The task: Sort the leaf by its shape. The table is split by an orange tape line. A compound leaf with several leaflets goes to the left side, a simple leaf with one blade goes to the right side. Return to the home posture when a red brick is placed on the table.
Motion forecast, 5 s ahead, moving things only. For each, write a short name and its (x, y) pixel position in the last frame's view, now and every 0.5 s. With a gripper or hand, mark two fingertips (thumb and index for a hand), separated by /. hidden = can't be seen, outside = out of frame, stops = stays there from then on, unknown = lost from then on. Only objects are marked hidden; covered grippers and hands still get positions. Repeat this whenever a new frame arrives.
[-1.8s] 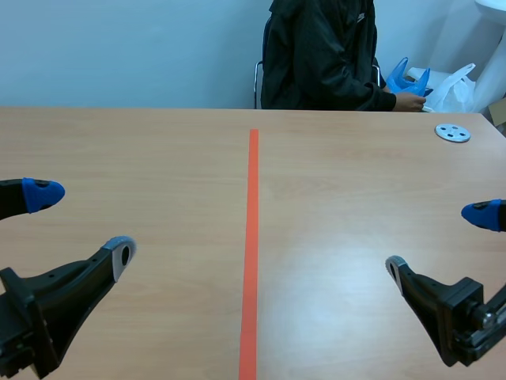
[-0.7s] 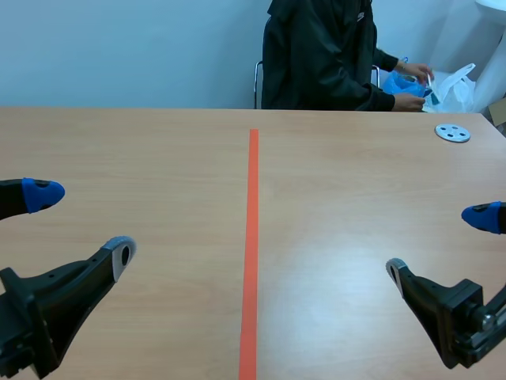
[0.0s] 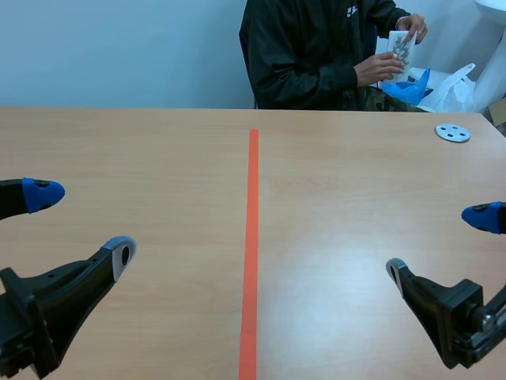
large white card with deeply lobed leaf: (400, 55) (379, 49) (309, 65) (273, 105) (261, 161) (249, 216) (247, 227) stops
human hand on the left: (393, 54)/(402, 63) (375, 53)/(379, 57) (296, 63)/(307, 76) (256, 78)/(268, 95) (240, 97)/(252, 115) (224, 115)/(236, 135) outside outside outside outside outside
human hand on the right: (407, 39)/(418, 41) (410, 6)/(417, 5) (384, 34)/(394, 35) (379, 48)/(389, 50) (386, 54)/(396, 55) (394, 59)/(404, 61) (373, 38)/(376, 44) (355, 17)/(353, 27) outside outside outside
robot's right gripper: (395, 269)/(463, 222) (395, 269)/(463, 222) (395, 269)/(463, 222) (395, 269)/(463, 222) (395, 269)/(463, 222) (395, 269)/(463, 222) (395, 270)/(463, 223) (337, 266)/(390, 220) (262, 260)/(310, 222) (227, 254)/(274, 213) (243, 239)/(260, 222)

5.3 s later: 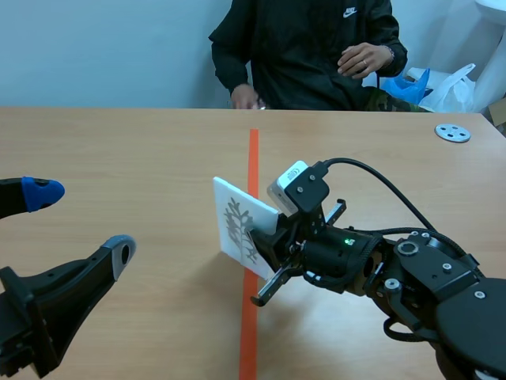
large white card with deeply lobed leaf: (246, 229) (247, 196) (367, 156) (437, 154) (458, 163) (469, 166) (477, 175) (479, 183) (477, 187) stops
small white card with compound leaf: hidden hidden hidden hidden hidden hidden hidden hidden hidden (430, 59) (355, 64)
drink cup with blue sleeve: (259, 116) (347, 33) (364, 10) (377, 6) (390, 12) (398, 37) (424, 79) hidden hidden hidden hidden
human hand on the left: (259, 105)/(253, 112) (346, 9)/(354, 11) outside outside outside (407, 11)/(414, 13) (443, 46)/(448, 54) outside outside (427, 48)/(434, 59) (347, 58)/(358, 71)
human hand on the right: (343, 53)/(338, 65) (348, 26)/(338, 40) (367, 2)/(361, 9) (381, 0)/(378, 6) (402, 11)/(402, 18) (434, 55)/(440, 57) outside outside outside (433, 46)/(439, 59) (408, 72)/(407, 86)
robot's right gripper: (250, 232)/(254, 229) (253, 203)/(256, 201) (369, 163)/(372, 161) (455, 155)/(459, 155) (457, 162)/(460, 162) (472, 164)/(475, 165) (481, 174)/(485, 174) (481, 179)/(486, 180) (464, 179)/(500, 180) (475, 129)/outside (439, 113)/(499, 91)

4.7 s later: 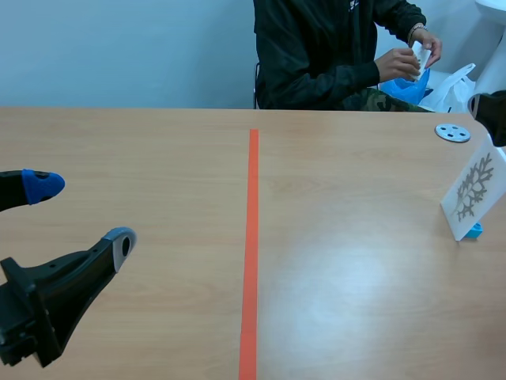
small white card with compound leaf: (419, 60) (312, 66) (238, 218) (246, 236) (254, 254) stops
human hand on the left: (413, 51)/(420, 63) (304, 63)/(316, 77) (215, 203)/(232, 227) (246, 147)/(264, 167) (277, 92)/(297, 107) outside outside outside outside outside outside
human hand on the right: (425, 46)/(428, 65) (398, 89)/(393, 100) (405, 111)/(419, 115) (407, 110)/(422, 114) (409, 110)/(424, 113) (405, 110)/(419, 114) (401, 110)/(413, 115) (399, 110)/(411, 115) stops
robot's right gripper: (473, 102)/outside (412, 140)/(469, 109) (363, 217)/(422, 182) (361, 224)/(419, 189) (361, 224)/(419, 189) (354, 234)/(412, 196) (321, 249)/(375, 205) (298, 282)/(346, 232) (263, 271)/(303, 227) (248, 269)/(273, 238) (252, 258)/(261, 247)

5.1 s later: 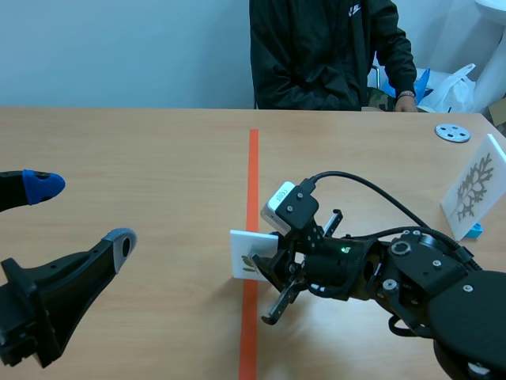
small white card with compound leaf: (255, 256) (254, 252) (295, 203) (408, 218) (472, 242) (475, 246) (477, 250) stops
white card with ginkgo leaf: hidden hidden hidden hidden hidden hidden (425, 63) (404, 48) (374, 41) (306, 139) (248, 237)
human hand on the left: outside outside outside outside outside outside (387, 97)/(398, 105) (375, 68)/(387, 76) (353, 47)/(369, 55) (300, 133)/(291, 144) (287, 180)/(259, 194)
human hand on the right: (397, 110)/(410, 115) (397, 110)/(410, 115) (397, 110)/(410, 115) (428, 87)/(439, 91) (401, 86)/(410, 90) (409, 72)/(417, 74) (418, 57)/(425, 59) (410, 40)/(409, 46) (400, 45)/(397, 55) (398, 86)/(411, 92) (396, 111)/(418, 113)
robot's left gripper: (55, 184)/(120, 228) (55, 184)/(120, 228) (55, 184)/(120, 228) (55, 184)/(120, 228) (55, 184)/(120, 228) (55, 184)/(120, 228) (55, 184)/(120, 228) (55, 184)/(120, 228) (55, 184)/(120, 228) (56, 189)/(121, 232) (58, 196)/(122, 240)
robot's right gripper: (252, 258)/(261, 247) (254, 252)/(256, 249) (296, 207)/(298, 205) (414, 223)/(417, 222) (471, 246)/(475, 246) (480, 247)/(484, 248) (473, 246)/(496, 250) (480, 207)/outside (453, 186)/outside (363, 208)/(426, 175) (341, 223)/(404, 188)

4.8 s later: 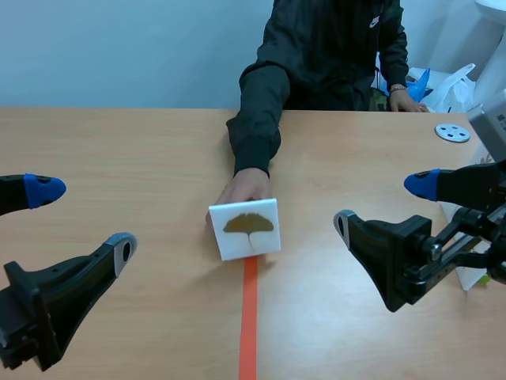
white card with ginkgo leaf: (246, 230) (252, 248) (256, 262) (256, 262) (256, 262) (256, 262) (258, 263) (262, 266) (246, 237) (185, 178) (111, 161)
human hand on the left: (255, 211)/(219, 223) (337, 135)/(318, 150) (388, 90)/(386, 102) outside outside outside outside outside outside outside outside
human hand on the right: (395, 111)/(417, 113) (399, 111)/(419, 113) (401, 111)/(417, 114) (395, 111)/(406, 115) (392, 112)/(402, 116) (392, 112)/(402, 116) (392, 112)/(402, 116) (392, 112)/(402, 116) (391, 112)/(400, 116) (388, 112)/(398, 116) (386, 107)/(396, 111)
robot's left gripper: (56, 189)/(121, 232) (60, 201)/(123, 247) (98, 197)/(152, 253) (145, 221)/(186, 273) (199, 234)/(235, 282) (228, 234)/(265, 283) (234, 248)/(257, 278) (250, 257)/(259, 267) (254, 257)/(255, 257) (169, 159)/(169, 159) (81, 135)/(82, 135)

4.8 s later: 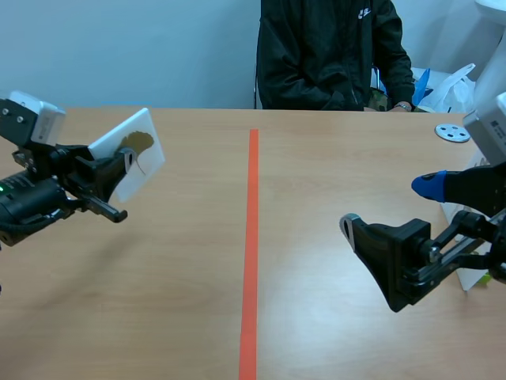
white card with ginkgo leaf: (128, 155) (84, 171) (40, 187) (21, 200) (27, 206) (28, 210) stops
small white card with round leaf: hidden hidden hidden hidden hidden hidden (420, 35) (389, 43) (348, 82) (304, 139) (265, 199)
human hand on the left: outside outside outside outside outside outside (391, 83)/(397, 87) (373, 63)/(383, 67) (340, 81)/(345, 91) (298, 130)/(293, 148) (264, 182)/(248, 204)
human hand on the right: (388, 112)/(398, 116) (383, 100)/(392, 105) (378, 88)/(386, 94) (370, 82)/(376, 87) outside outside (421, 28)/(432, 21) (397, 38)/(398, 40) (392, 60)/(393, 66) (405, 89)/(411, 93) (415, 112)/(426, 116)
robot's left gripper: (123, 150)/(123, 150) (41, 169)/(41, 169) (6, 174)/(6, 174) (15, 195)/(15, 195) (17, 204)/(22, 203) outside/(22, 186) outside/(49, 149) (77, 160)/(135, 192) (92, 205)/(151, 235) (92, 195)/(151, 224) (92, 196)/(152, 224)

